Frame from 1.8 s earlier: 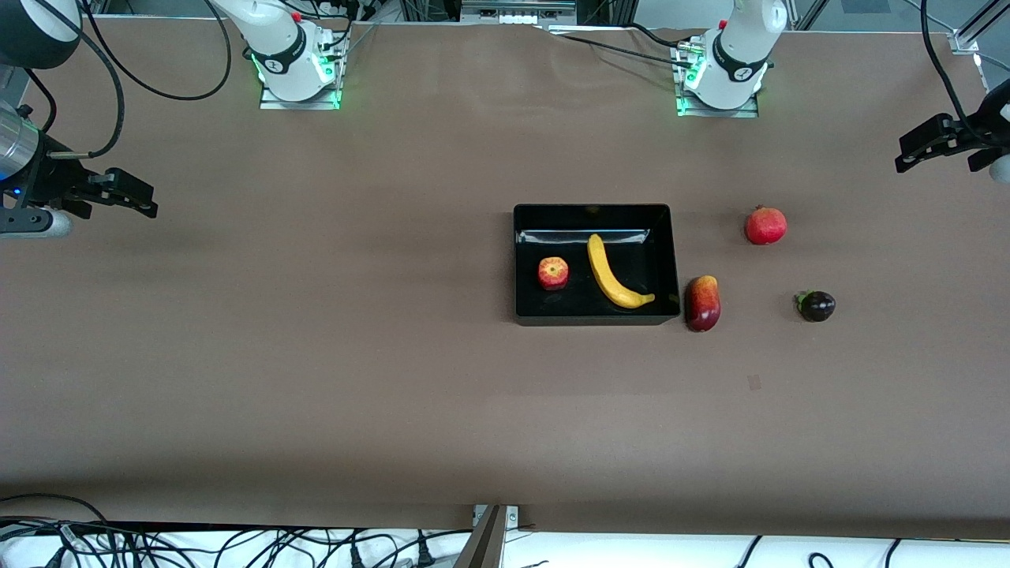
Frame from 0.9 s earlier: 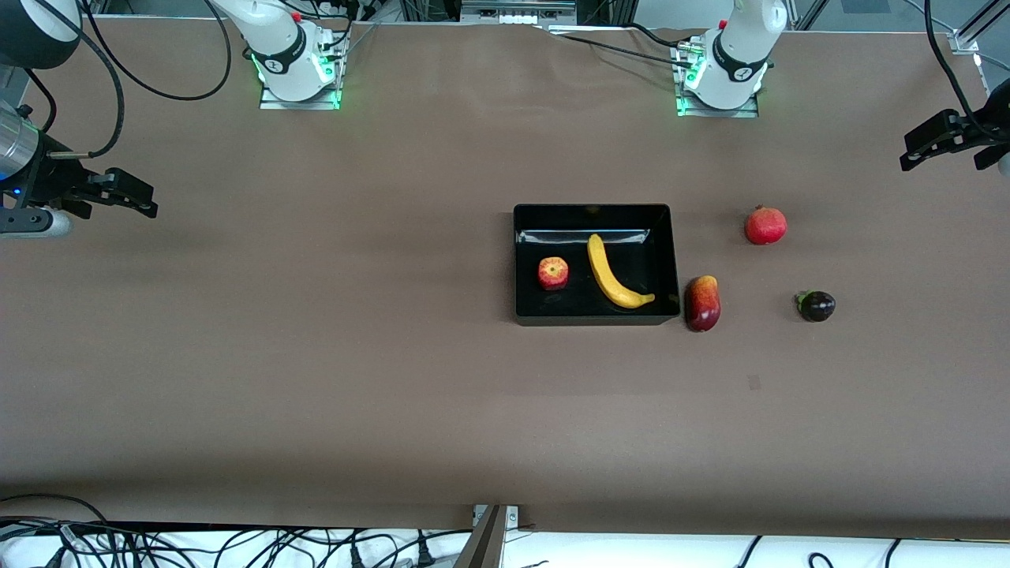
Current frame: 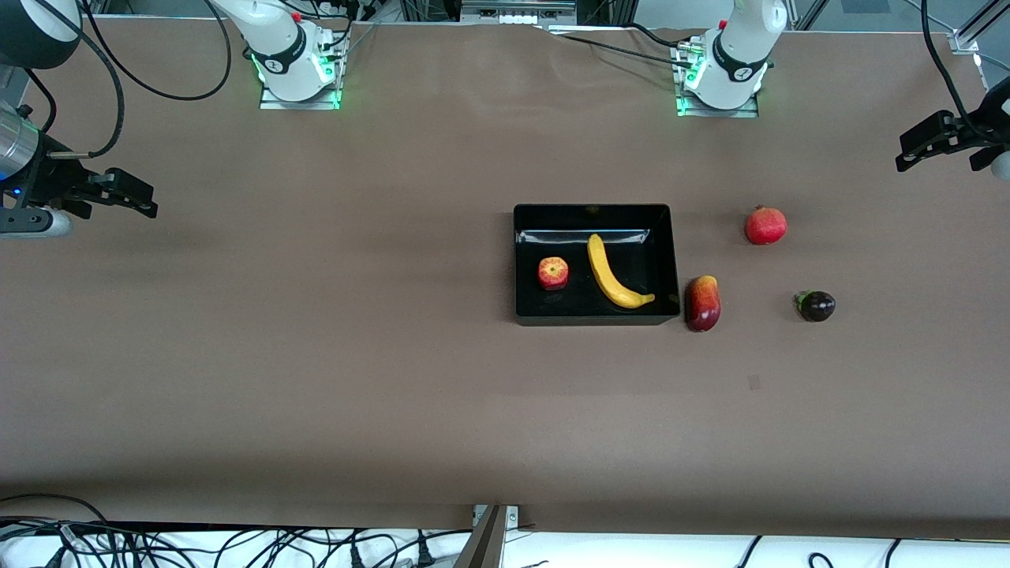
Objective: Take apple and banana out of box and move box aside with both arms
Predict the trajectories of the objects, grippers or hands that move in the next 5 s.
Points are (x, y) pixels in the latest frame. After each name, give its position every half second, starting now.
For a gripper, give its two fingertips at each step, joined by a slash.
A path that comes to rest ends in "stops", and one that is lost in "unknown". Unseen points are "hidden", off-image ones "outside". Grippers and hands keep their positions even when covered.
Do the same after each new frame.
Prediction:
red-yellow apple: (552, 273) (552, 273) (552, 273) (552, 273) (552, 273) (552, 273) (552, 273) (552, 273) (552, 273) hidden (630, 263)
robot's left gripper: (900, 165)/(969, 164) (899, 165)/(968, 165) (799, 168)/(863, 170) (675, 198)/(729, 203) (612, 233)/(659, 236) (564, 239)/(607, 242) (545, 251)/(585, 255) (538, 269)/(578, 272) (539, 273)/(567, 276) (538, 277)/(567, 282) (586, 263)/(617, 265)

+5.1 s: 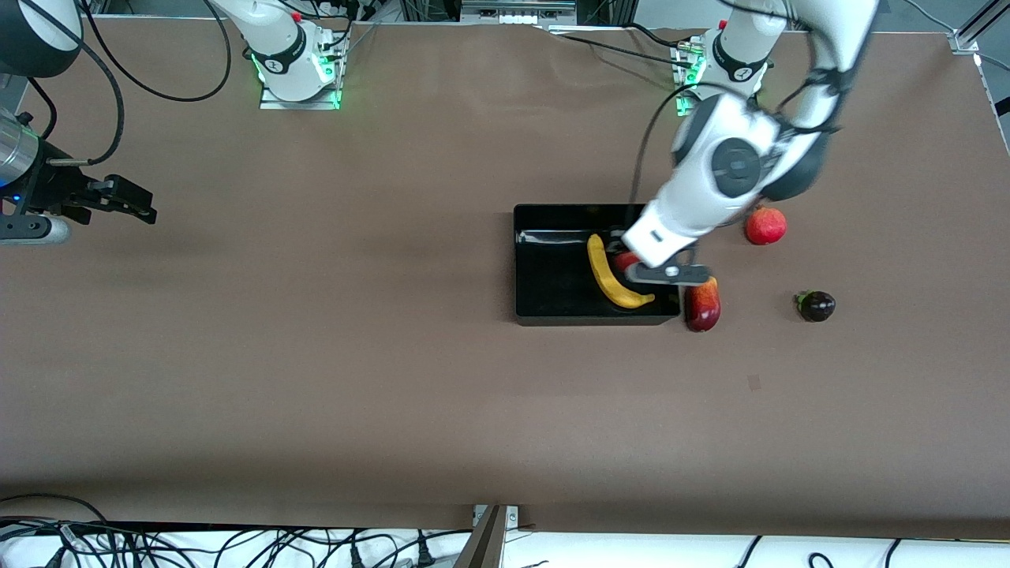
red-yellow apple: (630, 263) (711, 228) (718, 227) (718, 227) (718, 227) (718, 227) (718, 227) (718, 227) (718, 227) (718, 227) hidden
robot's left gripper: (611, 254)/(643, 256) (697, 223)/(727, 228) (709, 221)/(737, 226) (703, 227)/(729, 232) (706, 231)/(743, 238) (706, 209)/(750, 220) (638, 219)/(682, 225) (601, 243)/(643, 246) (596, 249)/(637, 251) (591, 255)/(631, 257) (587, 260)/(626, 265)

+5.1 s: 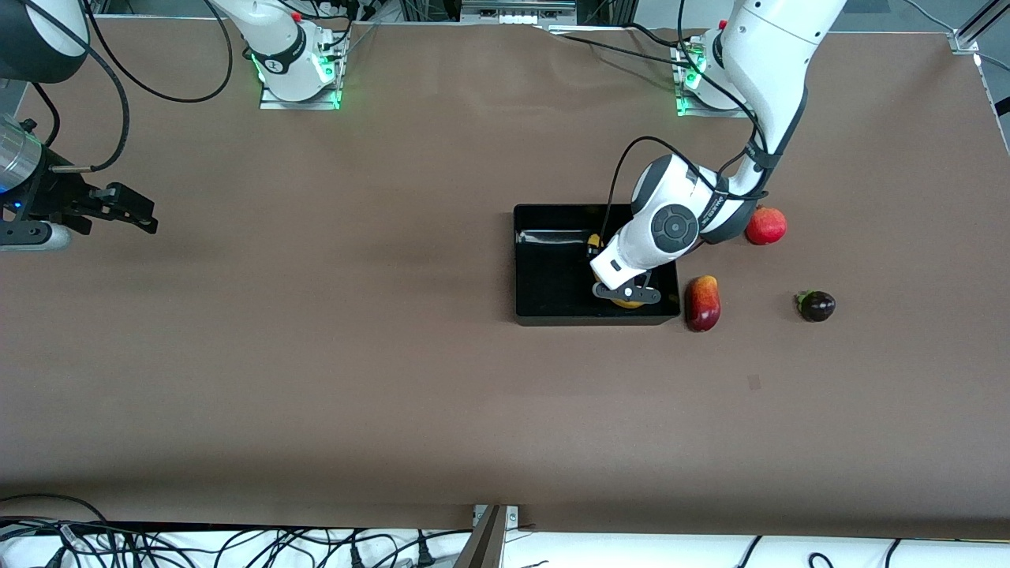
yellow banana: (614, 276) (614, 276) (609, 279) (604, 282) (600, 284) (616, 284) (683, 278) (763, 295) (768, 314) (767, 323) (769, 327)
robot's left gripper: (587, 260)/(626, 265) (586, 259)/(624, 264) (583, 259)/(618, 263) (590, 258)/(597, 259) (593, 259)/(593, 259) (604, 253)/(604, 253) (659, 243)/(659, 243) (747, 264)/(747, 264) (749, 293)/(749, 293) (747, 298)/(767, 305) (776, 286)/(818, 301)
robot's right gripper: (91, 228)/(151, 227) (91, 228)/(151, 228) (91, 228)/(151, 228) (91, 228)/(151, 228) (94, 229)/(154, 228) (95, 229)/(155, 228) (96, 229)/(156, 228) (188, 252)/(242, 244) (323, 291)/(373, 286) (457, 260)/(504, 260) (493, 271)/(534, 274)

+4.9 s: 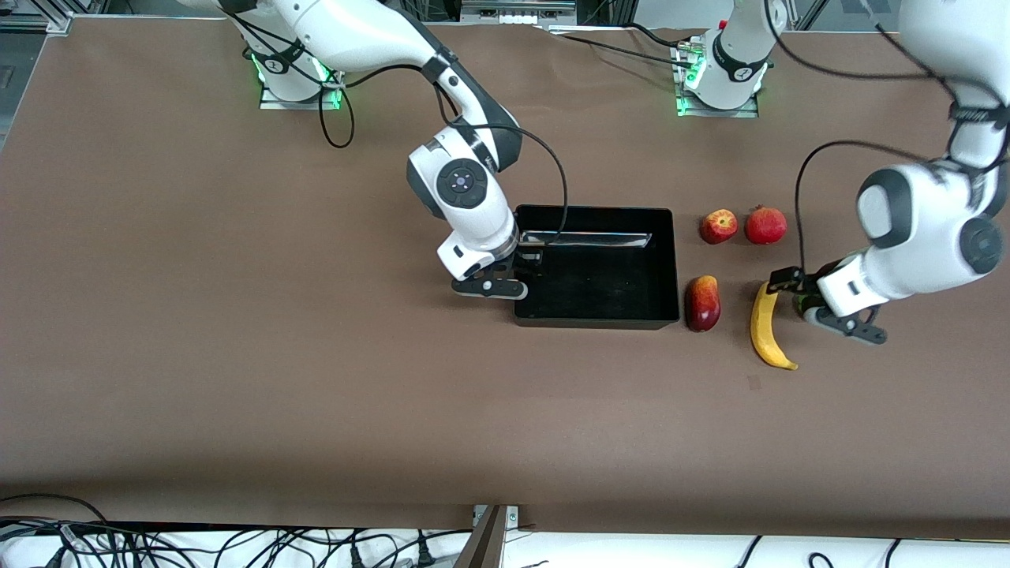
black rectangular box: (595, 267) (579, 281) (563, 295) (437, 293) (308, 288) (297, 286) stops
robot's left gripper: (769, 291)/(810, 306) (811, 227)/(862, 245) (852, 152)/(915, 165) (864, 134)/(930, 144) (863, 127)/(929, 135) (880, 130)/(950, 136) (879, 132)/(952, 139) stops
robot's right gripper: (490, 273)/(533, 276) (509, 271)/(522, 272) (495, 283)/(497, 284) (369, 300)/(370, 300) (221, 299)/(223, 299) (227, 295)/(229, 295) (226, 290)/(227, 290) (198, 286)/(226, 286) (130, 267)/(182, 267) (134, 250)/(192, 245) (138, 250)/(198, 244)

